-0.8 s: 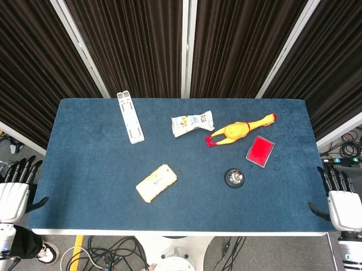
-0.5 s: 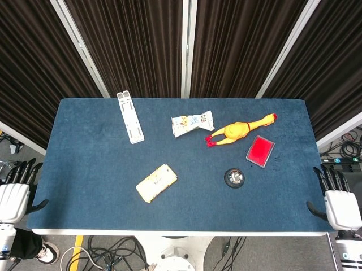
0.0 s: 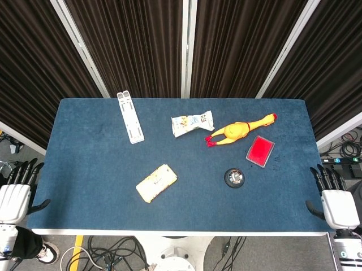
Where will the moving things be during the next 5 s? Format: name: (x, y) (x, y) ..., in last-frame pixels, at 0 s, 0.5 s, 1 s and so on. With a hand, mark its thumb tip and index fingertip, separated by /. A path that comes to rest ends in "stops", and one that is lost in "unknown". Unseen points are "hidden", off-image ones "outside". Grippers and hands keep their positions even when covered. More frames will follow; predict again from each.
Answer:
left robot hand: (50, 200)/(44, 164) (48, 203)/(42, 165) (46, 204)/(40, 167) (43, 204)/(36, 167) (42, 204)/(34, 167) stops
right robot hand: (307, 201)/(311, 168) (295, 198)/(291, 167) (279, 196)/(268, 172) (260, 197)/(247, 177) (253, 198)/(238, 172) (252, 199)/(238, 174) (252, 200)/(237, 175) (252, 199)/(238, 173) (252, 197)/(239, 171) (252, 201)/(238, 175) (279, 191)/(269, 157)

